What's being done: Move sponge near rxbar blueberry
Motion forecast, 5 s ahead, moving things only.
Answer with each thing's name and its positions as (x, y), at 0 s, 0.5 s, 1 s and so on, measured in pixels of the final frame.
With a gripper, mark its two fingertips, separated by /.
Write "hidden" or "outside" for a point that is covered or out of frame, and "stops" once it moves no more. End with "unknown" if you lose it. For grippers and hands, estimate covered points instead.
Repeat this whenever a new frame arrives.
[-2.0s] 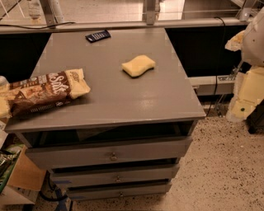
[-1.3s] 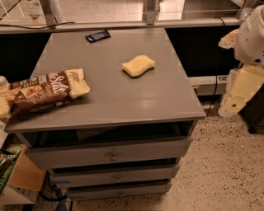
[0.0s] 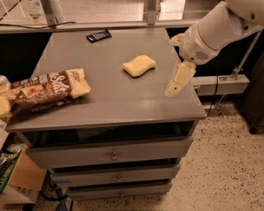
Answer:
yellow sponge: (139, 66) (139, 66) (139, 66) (139, 66) (139, 66) (140, 66) (138, 66) (136, 64) (134, 60) (131, 48) (128, 47)
robot gripper: (169, 94)/(170, 42) (156, 91)/(161, 45) (148, 87)/(156, 46) (142, 83)/(152, 47) (140, 80)/(149, 52) (141, 76)/(147, 58) (139, 75)/(143, 60) (138, 74)/(142, 59) (135, 69)/(139, 55) (133, 57)/(138, 43) (130, 56)/(134, 42)

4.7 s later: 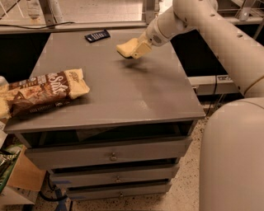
yellow sponge: (131, 48) (127, 46) (123, 43) (119, 41) (117, 39) (117, 38) (117, 38) (117, 38) (118, 37) stops
robot gripper: (133, 57)/(137, 43) (129, 55)/(133, 42) (123, 52)/(127, 40) (119, 50)/(123, 38) (117, 48)/(121, 36) (117, 47)/(120, 35) (117, 47)/(120, 35) (117, 47)/(121, 35) (118, 47)/(122, 35) (116, 53)/(125, 28) (117, 53)/(131, 24)

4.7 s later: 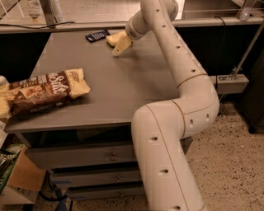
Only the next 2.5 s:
robot gripper: (115, 55)/(127, 26) (119, 51)/(133, 23) (123, 48)/(139, 20) (127, 45)/(144, 17) (136, 39)/(152, 14) (144, 34)/(159, 12)

